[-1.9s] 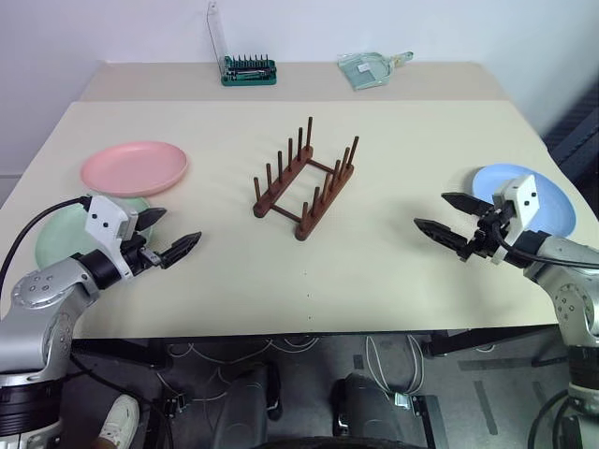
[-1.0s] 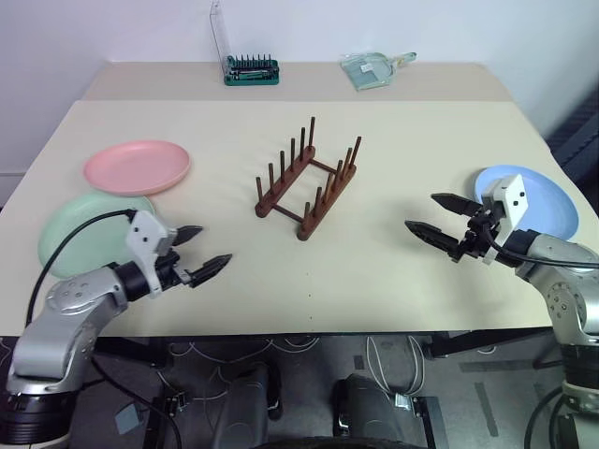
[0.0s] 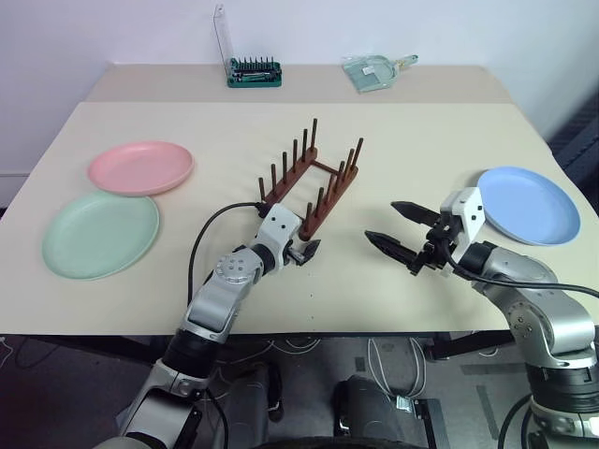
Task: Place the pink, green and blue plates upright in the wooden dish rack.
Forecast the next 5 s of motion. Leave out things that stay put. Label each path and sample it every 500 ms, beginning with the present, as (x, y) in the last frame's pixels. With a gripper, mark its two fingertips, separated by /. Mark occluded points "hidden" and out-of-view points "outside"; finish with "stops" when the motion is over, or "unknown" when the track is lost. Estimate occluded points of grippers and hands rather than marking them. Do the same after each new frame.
wooden dish rack: (307, 185) (309, 182) (348, 202) (366, 213) (367, 215) (363, 208) (358, 196) (356, 189) (355, 183) stops
left gripper: (293, 219)/(320, 240) (294, 220)/(310, 232) (310, 230)/(320, 245) (301, 234)/(307, 255) (308, 255)/(311, 266) (320, 254)/(322, 258) (314, 234)/(317, 237) (305, 225)/(308, 228) (297, 215)/(299, 218) (185, 159)/(218, 172) (85, 159)/(118, 165)
right gripper: (390, 203)/(364, 232) (386, 210)/(360, 240) (414, 228)/(384, 255) (429, 244)/(403, 265) (422, 256)/(412, 266) (411, 246)/(408, 250) (400, 228)/(397, 231) (394, 224)/(391, 228) (388, 221)/(385, 224) (385, 221)/(382, 225) (377, 221)/(374, 225)

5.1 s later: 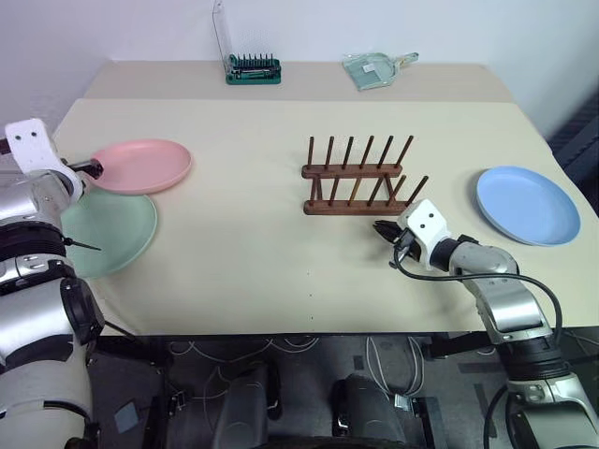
pink plate: (137, 167) (132, 166) (169, 137) (213, 97) (275, 91) (292, 98) (353, 67) (416, 77) (426, 104) (424, 128) (418, 145)
left gripper: (67, 163)/(97, 166) (81, 171)/(94, 175) (115, 125)/(121, 126) (157, 66)/(163, 67) (216, 50)/(222, 51) (240, 48)/(245, 50) (159, 21)/(197, 13) (216, 139)/(246, 161) (257, 196)/(276, 230) (265, 202)/(283, 237) (252, 189)/(275, 221)
right gripper: (375, 221)/(373, 225) (375, 227)/(373, 232) (356, 194)/(343, 214) (330, 151)/(305, 192) (312, 139)/(300, 178) (299, 148)/(298, 162) (353, 120)/(347, 126) (413, 113)/(407, 116) (426, 125)/(421, 127) (427, 135)/(421, 137) (472, 110)/(440, 118)

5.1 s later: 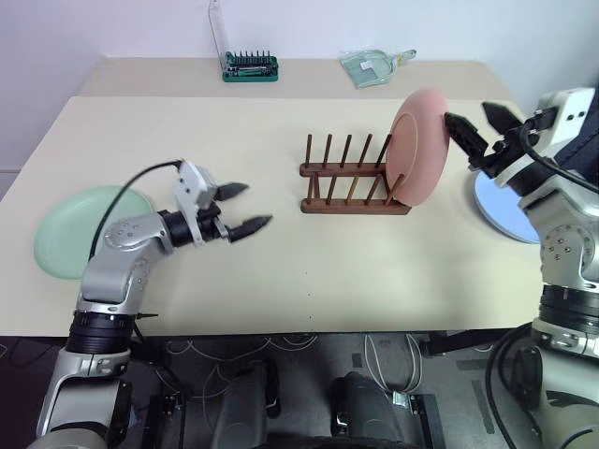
green plate: (95, 234) (91, 231) (78, 216) (116, 187) (226, 108) (302, 91) (299, 97) (309, 95) (336, 62) (362, 81) (373, 103)
left gripper: (249, 186)/(272, 217) (95, 153)/(135, 155) (25, 226)/(44, 227) (54, 190)/(63, 193) (161, 88)/(167, 88) (235, 61)/(241, 61) (224, 55)/(239, 51) (175, 37)/(225, 25) (179, 110)/(220, 128) (250, 201)/(273, 234) (254, 207)/(277, 240)
right gripper: (483, 103)/(445, 113) (407, 95)/(375, 146) (317, 176)/(304, 225) (314, 174)/(299, 222) (313, 150)/(299, 199) (305, 140)/(297, 179) (300, 160)/(302, 165) (306, 148)/(305, 155) (334, 107)/(324, 113) (360, 101)/(354, 103) (372, 107)/(366, 109)

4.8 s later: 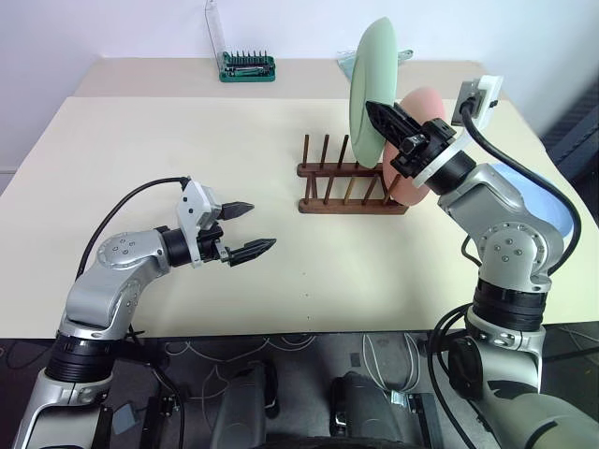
green plate: (373, 93) (372, 119) (369, 140) (368, 147) stops
blue plate: (524, 203) (524, 203) (524, 203) (524, 203) (524, 203) (524, 203) (529, 202) (570, 51) (401, 12) (327, 56) (318, 91)
left gripper: (255, 207)/(277, 240) (253, 207)/(276, 240) (253, 207)/(276, 240) (253, 207)/(275, 239) (262, 202)/(283, 237) (272, 200)/(291, 236) (273, 200)/(292, 237) (268, 195)/(288, 231) (253, 190)/(275, 224) (238, 190)/(262, 221) (235, 190)/(260, 221)
right gripper: (372, 101)/(366, 103) (373, 117)/(367, 119) (367, 126)/(359, 128) (380, 121)/(353, 128) (470, 134)/(434, 158) (507, 176)/(478, 203) (502, 212)/(490, 225) (542, 82)/(531, 91) (390, 12)/(381, 17) (325, 49)/(319, 51) (315, 80)/(309, 81)

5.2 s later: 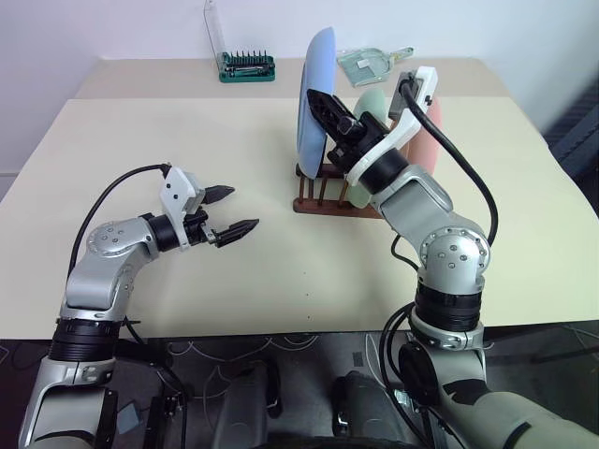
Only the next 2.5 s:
blue plate: (316, 103) (321, 104) (320, 124) (319, 145) (322, 145) (325, 146)
left gripper: (235, 190)/(259, 221) (235, 190)/(259, 221) (235, 190)/(259, 221) (235, 190)/(259, 221) (234, 194)/(258, 223) (228, 200)/(253, 227)
right gripper: (313, 89)/(307, 91) (319, 88)/(314, 90) (325, 102)/(305, 102) (332, 114)/(295, 113) (408, 156)/(368, 176) (496, 218)/(457, 244)

